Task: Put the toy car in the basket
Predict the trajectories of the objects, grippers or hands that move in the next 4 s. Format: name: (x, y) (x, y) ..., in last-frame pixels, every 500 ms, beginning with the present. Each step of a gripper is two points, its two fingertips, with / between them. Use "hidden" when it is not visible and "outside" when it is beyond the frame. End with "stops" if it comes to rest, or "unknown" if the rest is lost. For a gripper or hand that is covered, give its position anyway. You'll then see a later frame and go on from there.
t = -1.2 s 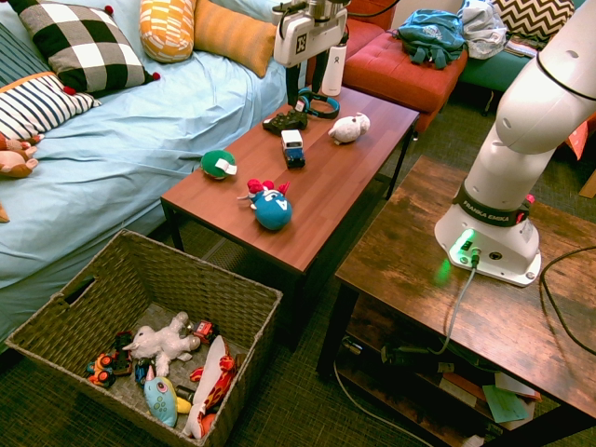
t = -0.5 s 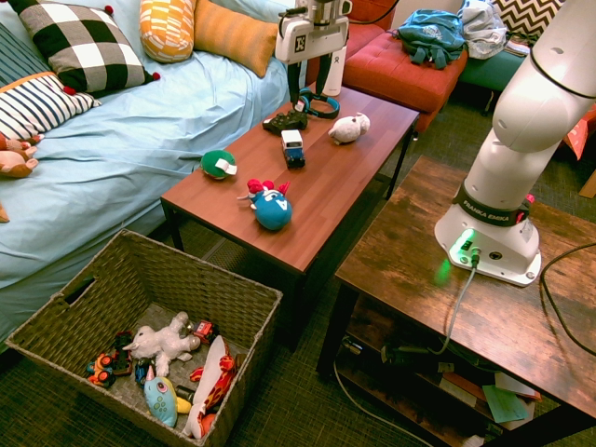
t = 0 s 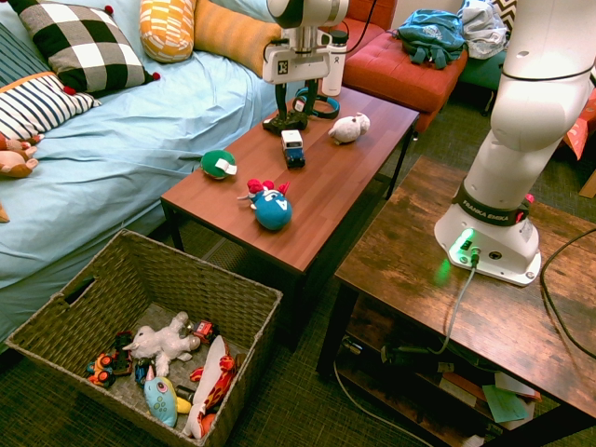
blue and white toy car: (292, 149) (292, 149) (292, 149) (292, 148) (292, 148) (285, 132) (247, 157) (196, 242) (169, 327)
robot gripper: (283, 122)/(306, 117) (286, 132)/(311, 128) (285, 138)/(307, 132) (283, 142)/(303, 136) (282, 147)/(299, 140) (273, 132)/(290, 123) (232, 161)/(251, 143) (182, 224)/(205, 199) (160, 231)/(188, 203)

